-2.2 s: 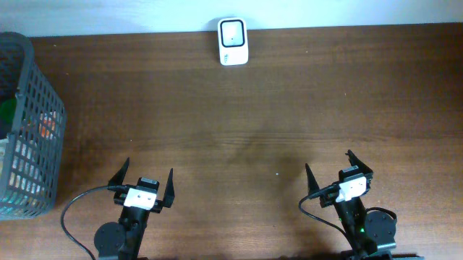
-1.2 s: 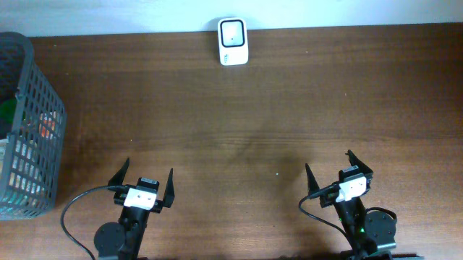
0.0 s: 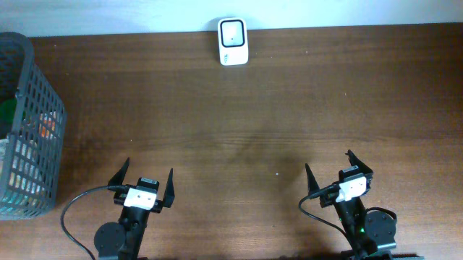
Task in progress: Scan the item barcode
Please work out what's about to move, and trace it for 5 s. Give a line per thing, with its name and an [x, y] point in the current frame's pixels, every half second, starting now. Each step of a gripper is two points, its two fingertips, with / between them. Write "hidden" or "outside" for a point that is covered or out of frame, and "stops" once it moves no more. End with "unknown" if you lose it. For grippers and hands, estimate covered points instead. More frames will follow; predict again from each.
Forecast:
robot's left gripper: [130, 161]/[169, 170] [141, 159]/[179, 174] [137, 140]/[176, 155] [137, 100]/[174, 112] [87, 67]/[132, 66] outside outside outside/[6, 141] outside/[15, 155] [17, 170]/[22, 164] [11, 165]/[13, 163]

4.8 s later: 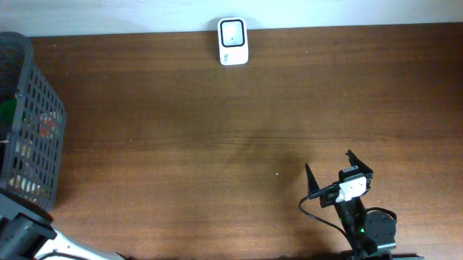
white tube with gold cap: [17, 170] hidden hidden [86, 73] [214, 110] [240, 127] stops
robot's left gripper: [15, 166]/[17, 165] outside outside [142, 79]/[144, 79] [224, 109]/[226, 109] [232, 123]/[243, 118] [202, 113]/[229, 104] [46, 68]/[86, 45] outside outside outside

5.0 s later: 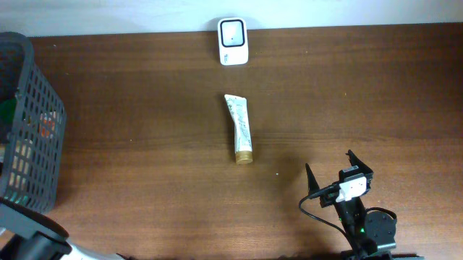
teal packet: [13, 200] hidden hidden hidden hidden [174, 99] [210, 143] stops
robot's left gripper: outside outside/[7, 190] outside/[4, 196] outside [31, 63]/[43, 55] [184, 102]/[195, 101] [194, 131]/[207, 129] [200, 119]/[200, 119] [207, 143]/[207, 143] [205, 148]/[205, 148] [175, 72]/[190, 72]

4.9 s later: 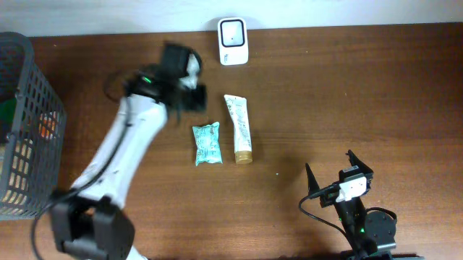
jar with green lid: [12, 113] hidden [12, 113] hidden hidden hidden hidden hidden [3, 103] hidden [92, 49]
robot's left gripper: [190, 95]/[203, 95] [41, 47]/[64, 38] outside outside/[9, 87] outside/[29, 101] outside/[27, 98] [4, 116]/[32, 104] [9, 116]/[29, 106] outside outside [84, 35]/[110, 30]

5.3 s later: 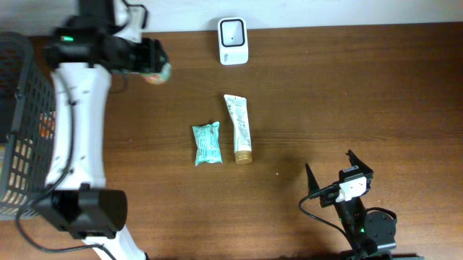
jar with green lid: [156, 69] [196, 100] [206, 110] stops
robot's left gripper: [147, 61]/[169, 61] [187, 91]/[206, 94] [198, 101]/[217, 106] [191, 102]/[221, 109] [147, 37]/[187, 41] outside/[2, 61] outside/[8, 103] [11, 129]/[26, 118] [26, 131]/[38, 124] [33, 120]/[45, 114] [45, 119]/[45, 119]

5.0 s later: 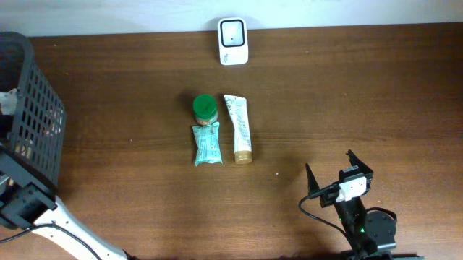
orange and white pack: [51, 121] [29, 116] [19, 131] [30, 149] [30, 149] [31, 149] [34, 149] [35, 148] [27, 100] [93, 71] [211, 93]
robot's left gripper: [45, 119]/[45, 119] [13, 109]/[13, 109] outside outside outside [6, 159]/[20, 144] [17, 154]/[24, 148] [23, 146]/[23, 146] outside [104, 71]/[104, 71] [228, 95]/[228, 95]

